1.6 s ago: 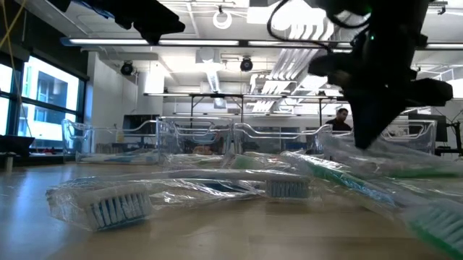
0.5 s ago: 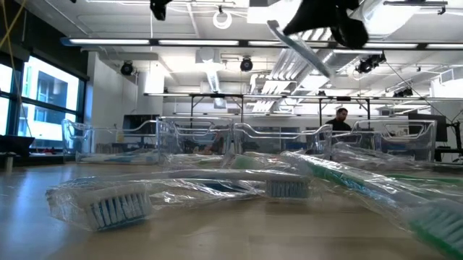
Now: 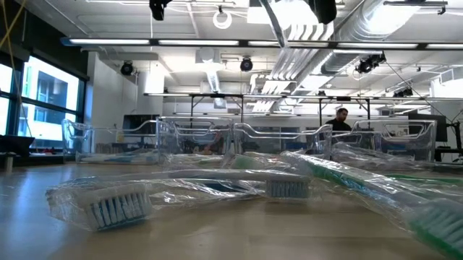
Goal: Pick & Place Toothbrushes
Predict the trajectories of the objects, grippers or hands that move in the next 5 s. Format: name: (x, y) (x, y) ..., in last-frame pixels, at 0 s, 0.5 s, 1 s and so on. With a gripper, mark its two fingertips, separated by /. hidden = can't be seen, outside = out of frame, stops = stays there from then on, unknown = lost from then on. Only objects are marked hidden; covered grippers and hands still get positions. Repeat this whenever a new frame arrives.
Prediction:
wrapped white and green toothbrush: (271, 13) (272, 11) (273, 10) (273, 9) (273, 9) (273, 10) (273, 10) (270, 11) (248, 27) (213, 74) (205, 108)
robot's left gripper: outside outside outside outside outside outside outside outside outside (217, 58)/(218, 55) (212, 101)/(214, 99)

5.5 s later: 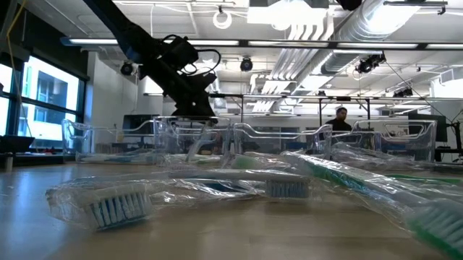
wrapped white and green toothbrush: (202, 139) (203, 157) stops
robot's left gripper: (213, 124)/(215, 122) (211, 126)/(216, 121) (211, 126)/(217, 121) (211, 122)/(216, 118) (215, 96)/(220, 92) (212, 47)/(214, 41) (210, 19)/(209, 11) outside (163, 2)/outside (169, 18)/(158, 7) (186, 18)/(170, 4)

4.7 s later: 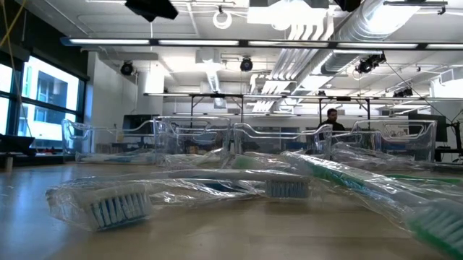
wrapped white and blue toothbrush: (203, 181) (203, 181) (203, 181) (203, 181) (204, 182) (204, 183) (184, 93) (141, 1) (132, 32) (130, 60) (122, 112)
robot's left gripper: (175, 17)/(163, 6) (193, 23)/(176, 7) (201, 96)/(184, 87) (204, 153)/(185, 150) (188, 190)/(168, 187) (180, 190)/(175, 190) (175, 105)/(171, 102) (176, 1)/outside (136, 34)/(136, 34) (136, 61)/(136, 61) (126, 112)/(126, 112)
robot's right gripper: outside outside outside outside/(302, 0) outside/(302, 2) outside/(303, 2) outside/(305, 6) outside outside outside outside

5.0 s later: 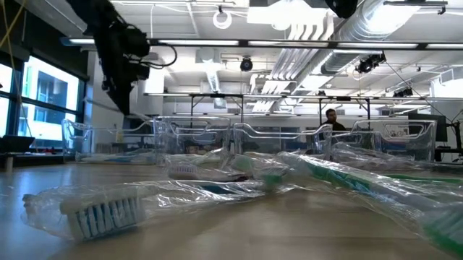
wrapped white and blue toothbrush: (122, 112) (122, 124) (123, 140) (122, 144) (122, 148) (122, 151) stops
robot's left gripper: (126, 112)/(126, 112) (125, 124)/(125, 124) (127, 140)/(127, 140) (126, 144)/(127, 144) (126, 144)/(128, 144) (131, 142)/(133, 143) (131, 142)/(133, 143) (131, 142)/(133, 143) (131, 141)/(134, 141) (144, 113)/(145, 113) (162, 79)/(160, 77)

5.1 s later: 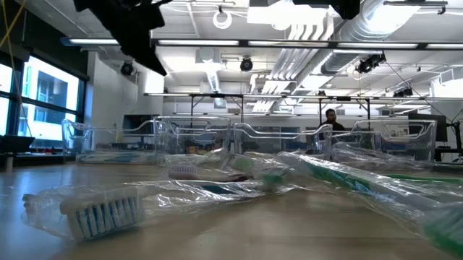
robot's left gripper: (164, 75)/(162, 73) (186, 37)/(180, 33) outside outside outside stops
robot's right gripper: outside/(295, 2) outside/(295, 2) outside/(295, 2) outside/(295, 2) outside outside/(308, 14) (327, 54)/(331, 68) (362, 103)/(368, 114) (405, 117)/(415, 129) (418, 116)/(424, 127) (418, 119)/(422, 129)

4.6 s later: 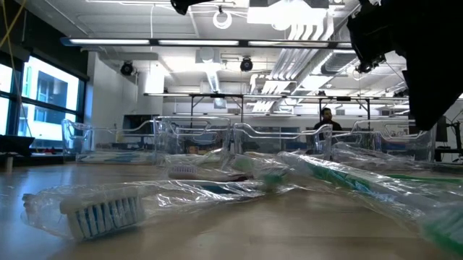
wrapped green toothbrush: (405, 178) (405, 178) (405, 178) (405, 178) (405, 178) (405, 178) (405, 178) (405, 178) (383, 102) hidden hidden
robot's left gripper: outside outside (218, 4)/outside (218, 4)/outside (218, 4)/outside (218, 5)/outside (218, 5)/outside (218, 5)/outside outside outside outside
robot's right gripper: (416, 116)/(422, 127) (418, 124)/(422, 134) (420, 131)/(423, 141) (450, 128)/(447, 139) (447, 137)/(443, 145) outside outside outside (447, 112)/(446, 113) outside outside

